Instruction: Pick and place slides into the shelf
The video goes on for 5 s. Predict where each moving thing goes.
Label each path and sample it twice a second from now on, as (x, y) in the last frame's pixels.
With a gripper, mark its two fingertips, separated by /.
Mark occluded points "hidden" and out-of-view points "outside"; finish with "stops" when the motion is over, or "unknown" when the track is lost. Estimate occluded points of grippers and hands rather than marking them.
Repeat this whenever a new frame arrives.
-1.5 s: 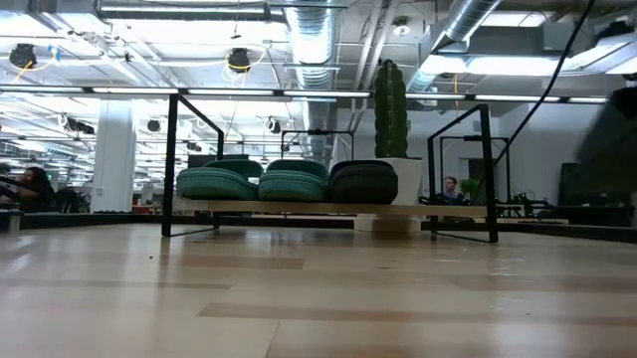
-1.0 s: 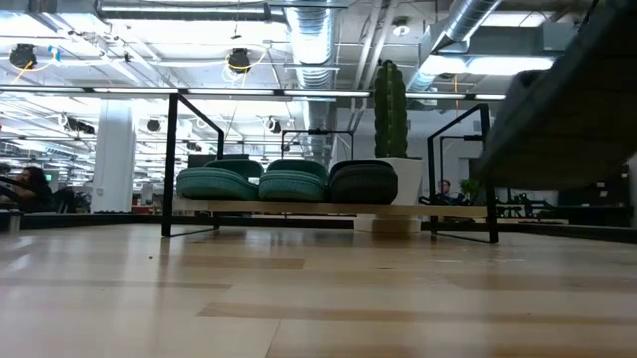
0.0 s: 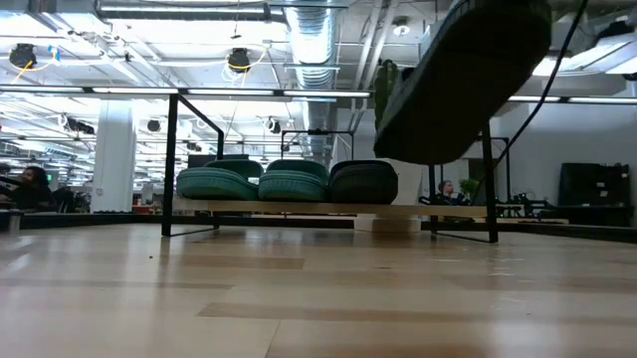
black slide sandal: (464, 79) (449, 85) (434, 92) (422, 99) (432, 114) (445, 130) (439, 134) (438, 137) (443, 153) (444, 164) (440, 165)
robot's right gripper: (514, 10)/(513, 10) (450, 21)/(450, 21) (463, 56)/(463, 56) (442, 73)/(442, 73) (464, 99)/(464, 99) (463, 107)/(463, 107) (456, 109)/(456, 109) (451, 113)/(451, 113) (467, 134)/(467, 134) (453, 139)/(453, 139) (450, 141)/(450, 141)

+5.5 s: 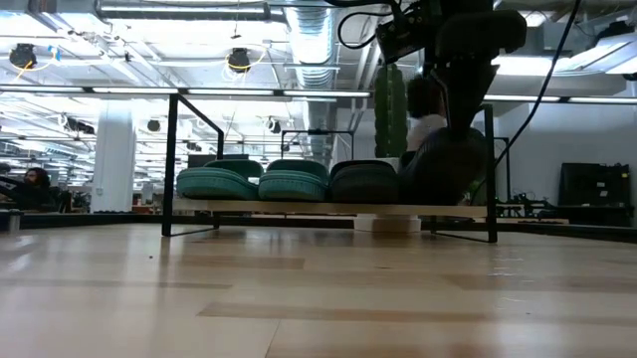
black slide sandal: (444, 167) (445, 181) stops
robot's left gripper: outside outside outside outside outside outside outside outside (130, 37)/(119, 15) (120, 60)/(107, 38) (120, 61)/(107, 39)
robot's right gripper: (455, 141)/(454, 141) (455, 142)/(453, 141) (459, 142)/(455, 140) (469, 80)/(467, 78) outside outside outside (545, 43)/(544, 43) (546, 54)/(546, 54) stops

